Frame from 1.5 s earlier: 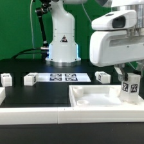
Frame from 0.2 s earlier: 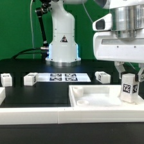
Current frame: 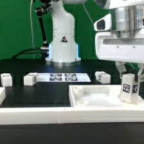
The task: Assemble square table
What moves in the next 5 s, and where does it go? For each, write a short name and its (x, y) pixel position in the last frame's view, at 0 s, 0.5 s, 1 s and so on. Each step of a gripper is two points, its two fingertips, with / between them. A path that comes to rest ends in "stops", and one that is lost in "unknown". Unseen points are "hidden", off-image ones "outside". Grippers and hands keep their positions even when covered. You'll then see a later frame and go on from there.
gripper: (127, 79)/(137, 81) (120, 79)/(143, 81) (117, 81)/outside (119, 81)/outside (121, 83)/(142, 79) (127, 81)/(136, 80) (126, 81)/(136, 80) (124, 81)/(136, 81) (124, 81)/(136, 82) (126, 80)/(135, 82) (124, 80)/(139, 83)

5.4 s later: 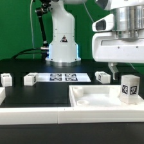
gripper: (120, 80)/outside (119, 81)/outside (119, 83)/outside (121, 82)/(143, 79) (127, 82)/(136, 80) (125, 82)/(136, 81) (124, 81)/(136, 82) (124, 81)/(134, 82) (122, 81)/(135, 83) (116, 81)/(143, 82) (118, 82)/outside

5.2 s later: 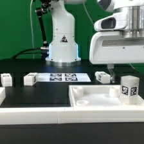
gripper: (118, 82)/outside (118, 83)/(142, 81) (122, 83)/(134, 81) (123, 82)/(134, 82) (124, 82)/(137, 82) (125, 81)/(137, 82) (127, 81)/(136, 83) (125, 80)/(139, 83) (120, 80)/outside (119, 81)/outside (119, 82)/outside

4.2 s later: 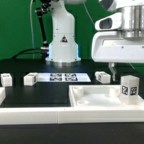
white tagged table leg: (129, 91) (129, 91) (129, 91) (129, 91) (129, 91) (129, 91) (128, 91) (120, 90) (123, 90) stops
white square tabletop: (103, 99) (103, 99) (103, 99) (103, 99) (103, 99) (103, 99) (102, 98) (97, 96) (99, 97) stops
gripper: (120, 81)/outside (119, 82)/outside (119, 83)/outside (120, 83)/(141, 81) (125, 83)/(135, 81) (124, 82)/(136, 82) (123, 82)/(135, 82) (116, 80)/(128, 82) (113, 77)/(138, 80) (113, 75)/(140, 79) (113, 76)/(140, 79)

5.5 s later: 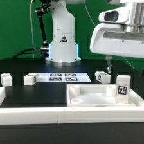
gripper: (115, 73)/(141, 76) (114, 73)/(139, 75) (110, 72)/(133, 73) (109, 72)/(131, 73) (105, 72)/(125, 72) (104, 73)/(122, 73) (104, 74)/(121, 74) (102, 74)/(118, 74) (101, 75)/(117, 74) (100, 75)/(115, 74) (99, 75)/(114, 74)

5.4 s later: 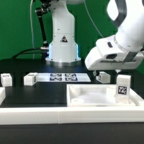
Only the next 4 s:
gripper: (98, 75)/(113, 74) (96, 77)/(112, 76) (95, 78)/(110, 77) (95, 77)/(111, 78) (95, 77)/(111, 79) (96, 78)/(113, 80) (95, 78)/(111, 80) (94, 79)/(110, 81) (89, 81)/(107, 82)

